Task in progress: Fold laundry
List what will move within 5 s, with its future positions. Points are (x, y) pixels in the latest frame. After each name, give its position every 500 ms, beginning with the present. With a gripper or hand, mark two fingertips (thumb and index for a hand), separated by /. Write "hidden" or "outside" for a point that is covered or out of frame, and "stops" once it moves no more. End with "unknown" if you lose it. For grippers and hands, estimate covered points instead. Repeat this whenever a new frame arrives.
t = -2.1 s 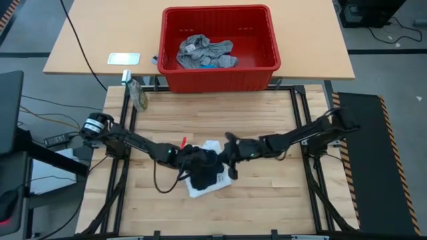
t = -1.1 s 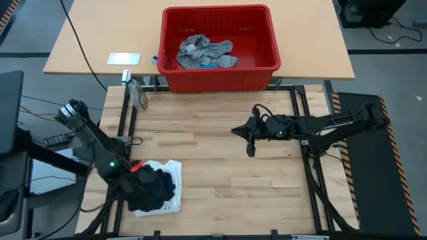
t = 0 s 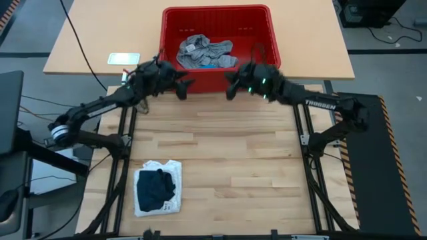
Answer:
blue shorts: (208, 66) (209, 73) (209, 79) (210, 85) (210, 91) (209, 97) (209, 103) (211, 113) (227, 144) (236, 175) (226, 194)
red plastic basket: (218, 48) (218, 51) (218, 54) (217, 58) (217, 62) stops
crumpled gray garment: (206, 53) (206, 56) (207, 58) (205, 63) (204, 67) stops
hand on the right: outside outside (274, 231)/(280, 225) (265, 227)/(272, 220) (256, 222)/(265, 215) outside outside outside outside outside outside
robot's left gripper: (189, 72)/(195, 79) (193, 45)/(199, 48) (197, 80)/(202, 84) (195, 74)/(199, 80) (201, 90)/(204, 95) (202, 75)/(202, 75) (201, 59)/(201, 59) (206, 107)/(206, 108) (230, 124)/(230, 124) (237, 183)/(237, 183) (211, 162)/(211, 163)
robot's right gripper: (223, 73)/(224, 72) (237, 41)/(238, 40) (243, 73)/(243, 73) (229, 63)/(231, 61) (229, 65)/(233, 61) (228, 61)/(231, 60) (230, 58)/(232, 56) (240, 72)/(242, 70) (262, 119)/(264, 116) (268, 143)/(270, 139) (270, 150)/(272, 146)

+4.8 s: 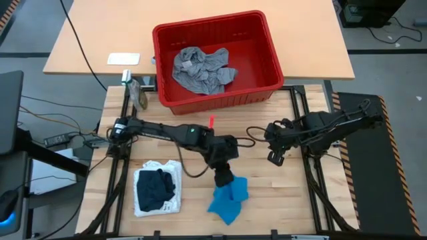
blue shorts: (228, 198) (223, 188) (223, 188) (221, 187) (219, 186) (217, 180) (256, 161) (212, 160) (215, 161) (218, 161) (220, 162)
robot's left gripper: (229, 173)/(229, 173) (209, 157)/(211, 160) (238, 158)/(242, 166) (248, 179)/(251, 186) (236, 173)/(238, 179) (243, 160)/(243, 161) (236, 139)/(236, 139) (220, 159)/(220, 160) (212, 154)/(212, 154) (216, 152)/(216, 152) (200, 164)/(200, 164)
robot's right gripper: (270, 148)/(271, 145) (271, 153)/(273, 149) (276, 155)/(278, 152) (279, 149)/(282, 147) (278, 144)/(280, 142) (276, 148)/(279, 146) (274, 145)/(277, 143) (256, 152)/(260, 147) (231, 155)/(233, 151) (231, 162)/(232, 162) (235, 166)/(237, 164)

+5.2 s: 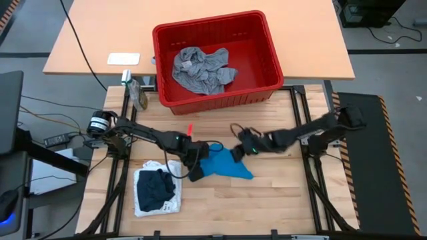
blue shorts: (220, 163) (220, 162) (218, 155) (224, 154) (234, 160) (227, 150) (221, 152) (220, 152) (220, 152) (220, 152) (225, 158)
robot's left gripper: (198, 167)/(198, 167) (199, 164)/(199, 165) (196, 162)/(196, 162) (193, 162)/(193, 162) (208, 160)/(208, 161) (203, 141)/(203, 141) (196, 149)/(196, 150) (192, 144)/(194, 152) (193, 148)/(192, 156) stops
robot's right gripper: (230, 151)/(234, 148) (217, 149)/(221, 147) (213, 143)/(213, 143) (241, 140)/(241, 140) (257, 137)/(257, 137) (236, 119)/(240, 116) (227, 156)/(229, 150) (217, 176)/(218, 172) (241, 185)/(243, 182) (217, 168)/(219, 165) (238, 181)/(240, 178)

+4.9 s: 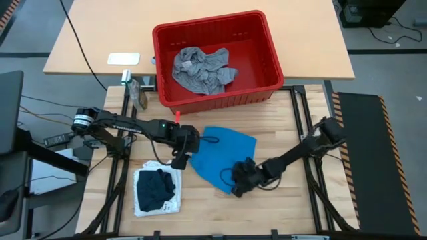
blue shorts: (223, 157) (230, 161) (234, 162) (234, 161) (235, 157) (234, 149) (236, 148) stops
robot's left gripper: (193, 148)/(190, 157) (208, 166)/(202, 174) (208, 173)/(202, 180) (204, 178)/(204, 179) (214, 158)/(214, 159) (211, 137)/(211, 138) (213, 132)/(215, 135) (214, 138)/(217, 143) (219, 152)/(220, 158) (223, 151)/(224, 157) (222, 158)/(223, 163)
robot's right gripper: (232, 180)/(233, 177) (247, 187)/(248, 183) (242, 201)/(244, 192) (247, 198)/(247, 197) (251, 166)/(251, 166) (254, 138)/(254, 138) (255, 139)/(256, 138) (254, 150)/(257, 149) (263, 139)/(265, 138) (255, 162)/(257, 161) (254, 163)/(261, 162)

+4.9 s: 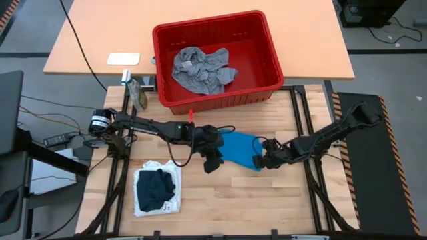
blue shorts: (238, 149) (238, 151) (238, 165) (238, 171) (238, 171) (238, 171) (237, 173) (237, 175) (236, 176) (228, 150) (223, 140)
robot's left gripper: (222, 157)/(223, 163) (222, 157)/(223, 163) (222, 159)/(224, 165) (222, 159)/(223, 166) (212, 152)/(219, 160) (209, 152)/(218, 155) (212, 150)/(220, 155) (214, 156)/(220, 160) (214, 157)/(217, 160) (216, 145)/(217, 146) (221, 124)/(221, 125)
robot's right gripper: (254, 163)/(262, 162) (258, 167)/(258, 167) (254, 188)/(255, 188) (247, 191)/(250, 189) (239, 158)/(243, 153) (243, 145)/(250, 139) (230, 152)/(237, 146) (231, 158)/(235, 153) (226, 158)/(229, 156) (224, 141)/(224, 140) (222, 116)/(222, 116)

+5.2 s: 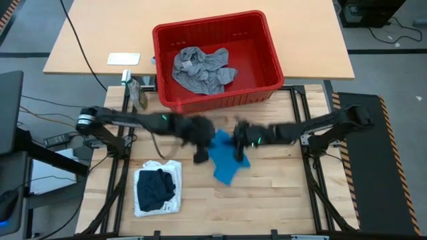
blue shorts: (227, 156) (223, 177) (228, 143) (232, 147) (234, 153) (234, 151) (236, 151) (236, 155) (235, 157) (234, 162) (235, 167)
robot's left gripper: (215, 146)/(215, 146) (220, 158)/(220, 159) (226, 134)/(226, 135) (223, 161)/(222, 162) (228, 161)/(228, 163) (228, 145)/(229, 156) (228, 145)/(230, 157) (230, 144)/(231, 151) (230, 128)/(230, 129) (222, 183)/(222, 184) (224, 176)/(224, 177)
robot's right gripper: (224, 142)/(224, 142) (223, 160)/(223, 159) (231, 128)/(231, 127) (235, 147)/(236, 147) (238, 156)/(238, 156) (239, 147)/(239, 147) (239, 147)/(239, 146) (238, 139)/(238, 138) (235, 127)/(235, 126) (240, 178)/(240, 177) (235, 170)/(235, 169)

